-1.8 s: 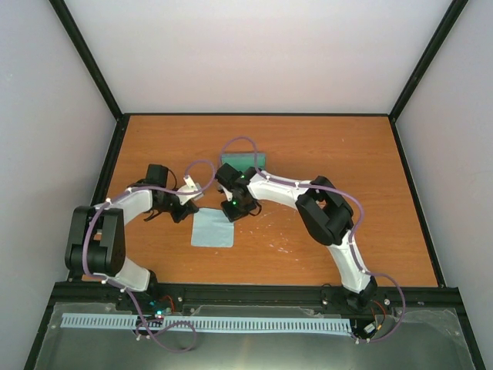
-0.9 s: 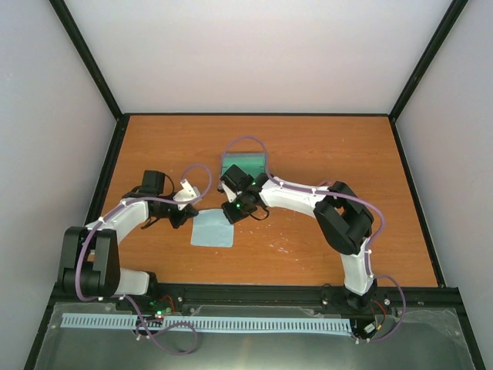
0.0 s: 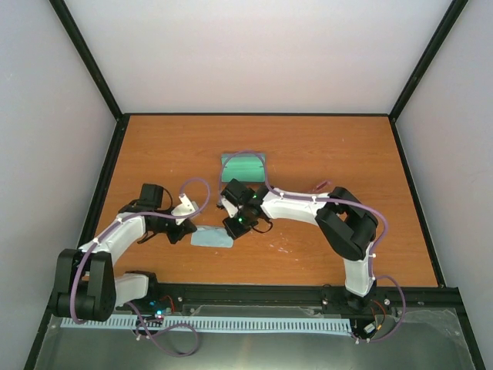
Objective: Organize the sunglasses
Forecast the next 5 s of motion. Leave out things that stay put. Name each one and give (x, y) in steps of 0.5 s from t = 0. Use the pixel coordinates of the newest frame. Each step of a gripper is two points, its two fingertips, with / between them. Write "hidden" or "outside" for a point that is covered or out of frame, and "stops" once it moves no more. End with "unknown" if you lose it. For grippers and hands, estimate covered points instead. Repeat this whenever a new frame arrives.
light blue cloth: (212, 237) (212, 237) (212, 238) (212, 238) (212, 238) (212, 238) (212, 237) (214, 232) (219, 221) (227, 204) (234, 189)
robot's left gripper: (195, 228)/(196, 230) (193, 233)/(195, 238) (193, 229)/(195, 235) (194, 224)/(197, 229) (194, 223)/(197, 228) (194, 226)/(197, 230) (196, 227)/(196, 228) (197, 220)/(198, 220) (202, 209)/(203, 210) (212, 193)/(213, 193) (219, 179)/(220, 179)
robot's right gripper: (229, 234)/(229, 234) (229, 240)/(231, 239) (232, 239)/(238, 236) (231, 234)/(238, 230) (229, 233)/(235, 231) (229, 233)/(233, 232) (231, 233)/(231, 232) (234, 229)/(234, 229) (240, 219)/(240, 219) (246, 203)/(246, 203) (249, 186)/(250, 186)

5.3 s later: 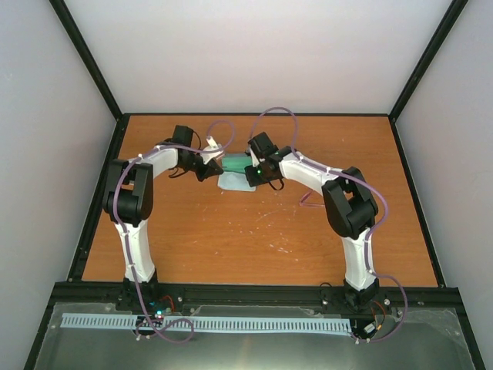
light blue cloth: (236, 181) (239, 180) (242, 178) (243, 177) (243, 176) (243, 175) (243, 175) (243, 175) (247, 176) stops
robot's left gripper: (222, 172)/(223, 172) (225, 174)/(225, 174) (227, 168)/(227, 169) (227, 168)/(227, 169) (227, 167)/(227, 167) (227, 166)/(227, 166) (229, 167)/(229, 167) (228, 166)/(230, 169) (225, 166)/(230, 174) (223, 167)/(229, 176) (223, 161)/(229, 170)
robot's right gripper: (252, 179)/(253, 179) (255, 179)/(256, 178) (259, 175)/(259, 175) (258, 171)/(258, 171) (258, 171)/(258, 171) (259, 170)/(259, 170) (259, 175)/(260, 175) (259, 174)/(261, 173) (259, 176)/(266, 174) (260, 170)/(271, 168) (290, 164)/(298, 164)

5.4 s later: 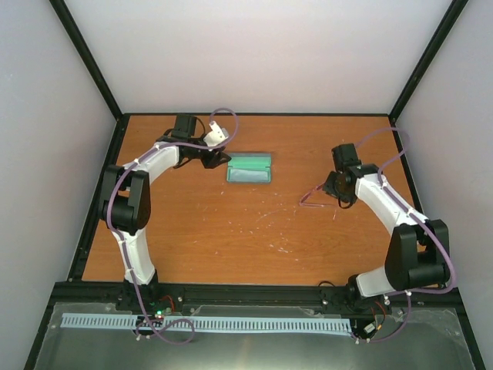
pink sunglasses: (318, 196) (318, 196) (318, 196) (318, 196) (317, 195) (317, 194) (311, 184) (294, 163) (280, 146) (279, 140) (267, 144)
robot's left gripper: (225, 149)/(230, 160) (225, 148)/(231, 159) (224, 150)/(229, 160) (224, 150)/(229, 160) (224, 150)/(229, 160) (220, 150)/(226, 160) (225, 151)/(230, 162) (242, 153)/(245, 161) (242, 152)/(244, 155) (255, 164)/(256, 166) (264, 164)/(264, 167)
robot's right gripper: (333, 190)/(340, 193) (324, 192)/(331, 196) (330, 181)/(338, 182) (318, 182)/(325, 185) (309, 191)/(316, 195) (308, 193)/(314, 197) (310, 189)/(310, 190) (292, 156)/(292, 156) (281, 144)/(281, 144) (281, 138)/(281, 138) (271, 142)/(271, 143)

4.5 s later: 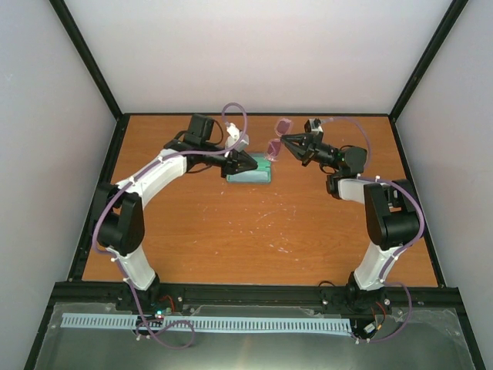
pink sunglasses: (279, 140) (267, 145) (266, 155) (263, 152) (262, 150) (257, 148) (254, 149) (252, 150) (250, 152) (251, 151) (270, 162)
robot's left gripper: (257, 165)/(257, 167) (265, 163)/(265, 167) (265, 153)/(266, 157) (260, 152)/(261, 157) (236, 141)/(237, 143) (255, 149)/(255, 151) (257, 150)/(257, 152) (254, 151)/(254, 153) (251, 152)/(252, 154) (234, 144)/(235, 146) (224, 146)/(225, 147)
robot's right gripper: (281, 138)/(281, 138) (270, 143)/(270, 143) (268, 155)/(268, 155) (267, 150)/(267, 151) (267, 149)/(266, 150) (260, 147)/(260, 148) (256, 146)/(256, 147) (254, 147)/(254, 148) (253, 151)/(252, 151) (253, 149)/(253, 150) (270, 160)/(270, 161)

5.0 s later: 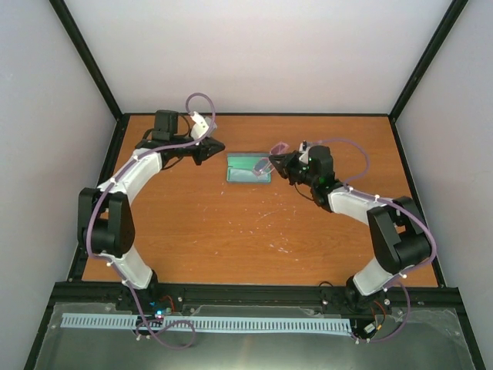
pink sunglasses: (270, 159) (266, 159) (260, 158) (252, 163) (244, 170) (257, 175) (270, 184) (269, 205) (265, 221) stops
robot's left gripper: (222, 146)/(223, 147) (204, 149)/(206, 151) (203, 150)/(204, 152) (215, 158)/(219, 166) (222, 159)/(224, 168) (227, 143)/(226, 152) (228, 147)/(229, 157) (240, 170)/(239, 181) (235, 182)/(234, 191) (236, 193)/(236, 199) (240, 212)/(240, 214)
robot's right gripper: (270, 157)/(270, 158) (262, 153)/(262, 154) (259, 158)/(259, 158) (257, 161)/(257, 162) (246, 170)/(246, 170) (241, 175)/(241, 175) (272, 190)/(272, 190) (273, 198)/(273, 198) (273, 222)/(280, 218) (273, 203)/(279, 201) (277, 213)/(280, 213)

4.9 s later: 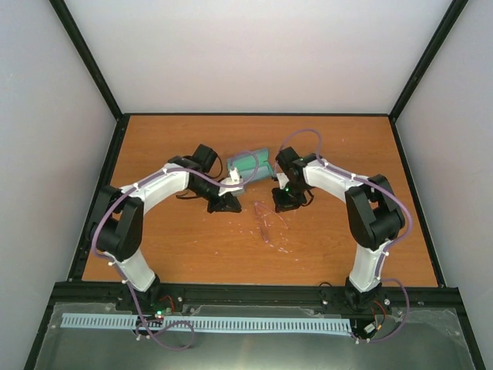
pink sunglasses: (265, 221) (258, 223) (250, 225) (247, 227) (247, 227) (247, 227) (247, 227) (246, 227) (245, 230) (257, 220) (269, 210)
robot's left gripper: (240, 208)/(240, 211) (241, 219)/(241, 221) (253, 206)/(253, 209) (245, 176)/(247, 186) (228, 222)/(231, 232) (232, 225)/(236, 235) (235, 229)/(238, 236) (234, 227)/(237, 233) (233, 230)/(234, 232) (245, 218)/(245, 219) (256, 210)/(256, 211)
robot's right gripper: (277, 211)/(282, 210) (274, 221)/(277, 221) (266, 221)/(269, 221) (267, 227)/(269, 227) (274, 212)/(277, 213) (274, 216)/(277, 217) (275, 217)/(278, 218) (276, 219)/(279, 220) (276, 219)/(279, 220) (294, 209)/(295, 209) (290, 219)/(294, 219)

